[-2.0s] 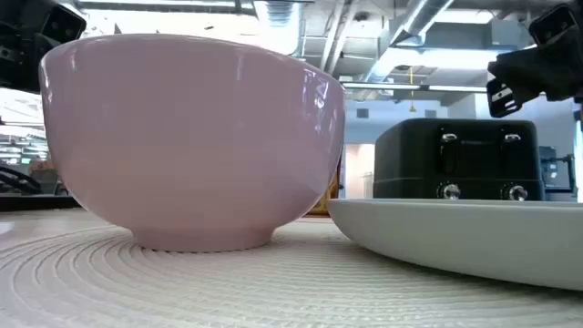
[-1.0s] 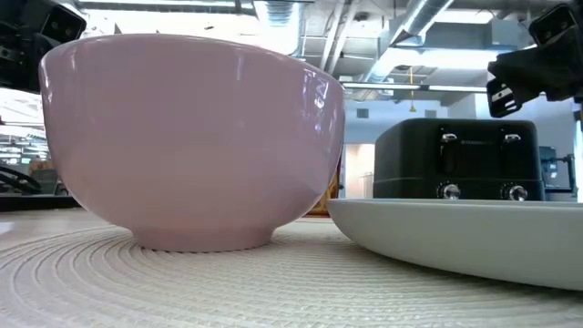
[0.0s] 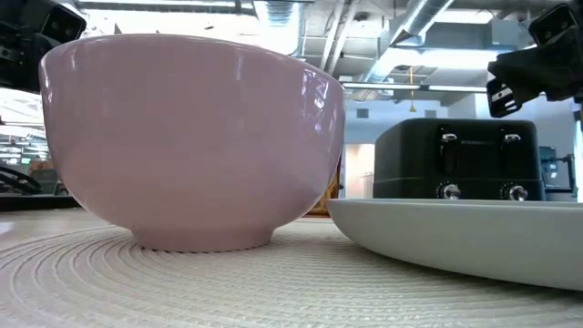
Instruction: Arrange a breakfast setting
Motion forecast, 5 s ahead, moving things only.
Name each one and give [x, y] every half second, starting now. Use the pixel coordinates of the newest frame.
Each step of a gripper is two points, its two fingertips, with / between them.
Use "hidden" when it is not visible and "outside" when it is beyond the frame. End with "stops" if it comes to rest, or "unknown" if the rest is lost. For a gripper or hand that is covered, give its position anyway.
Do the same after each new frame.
robot's left gripper: [150, 76]/[130, 68] [151, 77]/[133, 70] [151, 78]/[133, 69] [152, 82]/[136, 70] [153, 81]/[138, 67] [159, 86]/[148, 75] [157, 86]/[145, 72] [158, 86]/[147, 72] [153, 74]/[138, 55] [151, 29]/[131, 8] outside
robot's right gripper: [495, 64]/[487, 69] [495, 64]/[487, 69] [495, 63]/[487, 69] [495, 64]/[487, 69] [495, 63]/[487, 69] [495, 65]/[486, 67] [488, 49]/[480, 53] [488, 50]/[480, 54] [488, 50]/[480, 54] [487, 51]/[480, 55] [493, 11]/[485, 17]

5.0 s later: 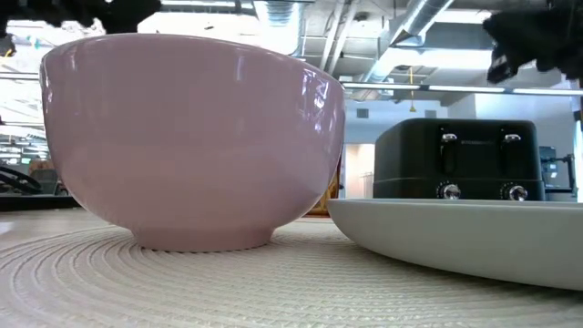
metal spoon: hidden hidden hidden hidden hidden hidden hidden hidden hidden [321, 98] [313, 87]
gold textured cup: [317, 170] [317, 170] [317, 170] [317, 170] [317, 170] [317, 170] [309, 170] [318, 170] [328, 170] [333, 169] [333, 169]
robot's left gripper: outside outside [298, 30]/[292, 26] [300, 45]/[291, 43] [309, 78]/[298, 78] [307, 83]/[298, 83] [309, 78]/[308, 78] [316, 71]/[316, 71] [321, 69]/[320, 69] [322, 46]/[321, 46] [312, 42]/[312, 43]
robot's right gripper: [493, 11]/[485, 17] outside/[489, 4] [494, 9]/[487, 13] [492, 23]/[485, 28] [492, 23]/[485, 28] [492, 27]/[484, 32] [492, 30]/[484, 35] [492, 32]/[484, 36] [492, 33]/[484, 37] stops

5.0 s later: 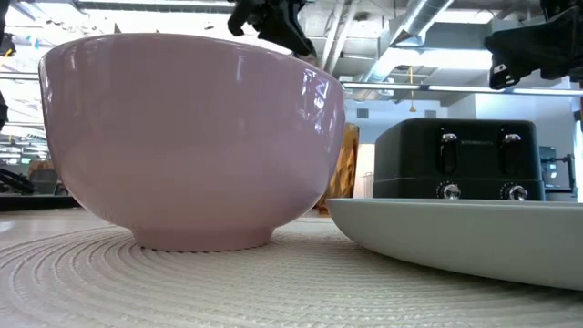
metal spoon: [313, 87] [302, 66] [260, 52] [180, 53] [100, 75] [57, 93] [49, 130] [46, 168] [38, 186] [41, 195] [25, 218]
robot's left gripper: [312, 42]/[312, 43] [304, 23]/[304, 24] [263, 13]/[263, 13] [181, 12]/[181, 12] [94, 47]/[94, 47] [60, 21]/[60, 21] [50, 95]/[50, 95] [8, 138]/outside [15, 146]/[1, 146] [21, 165]/[4, 164] [28, 199]/[12, 200]

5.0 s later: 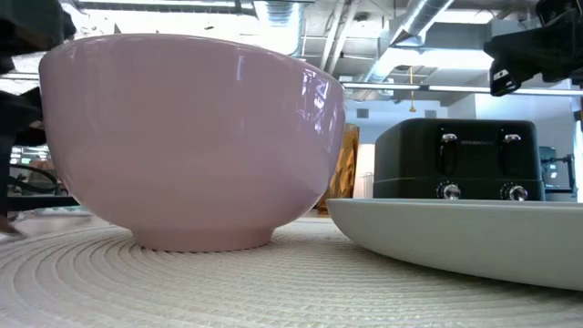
metal spoon: [25, 218] [14, 225] [2, 234] [2, 226] [3, 225] [4, 224] [14, 223] [31, 223] [40, 223] stops
robot's left gripper: [28, 199]/[12, 200] [44, 213]/[26, 214] [24, 220]/outside [29, 198]/outside outside outside [48, 189]/[32, 199] [75, 198]/[61, 206] [110, 190]/[101, 197] [58, 203]/[38, 204] [11, 205]/outside
robot's right gripper: [491, 42]/[483, 47] [491, 43]/[484, 48] [491, 43]/[484, 48] [491, 45]/[484, 50] [491, 49]/[484, 54] stops

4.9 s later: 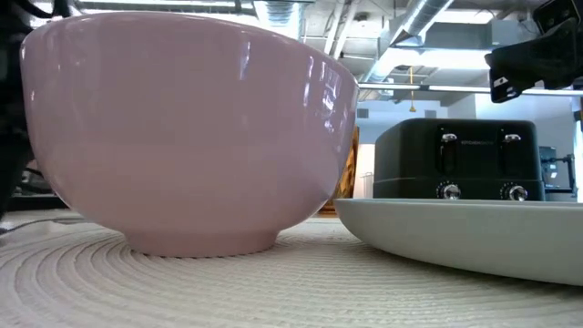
robot's left gripper: [19, 205]/outside [5, 199]/outside outside outside outside outside outside outside outside outside [178, 50]/[170, 56]

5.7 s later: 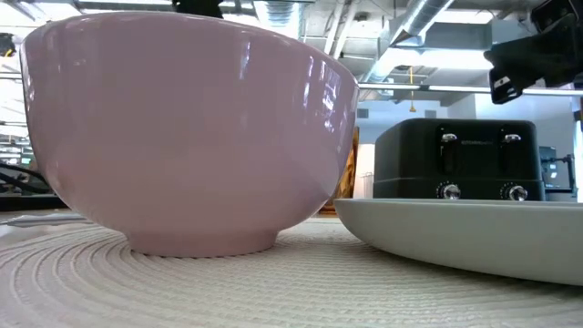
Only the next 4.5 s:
robot's left gripper: [228, 16]/[234, 25] [227, 2]/[235, 9] outside outside outside stops
robot's right gripper: [491, 49]/[484, 54] outside outside outside outside outside outside/[448, 11] outside/[451, 13] outside/[448, 19] outside

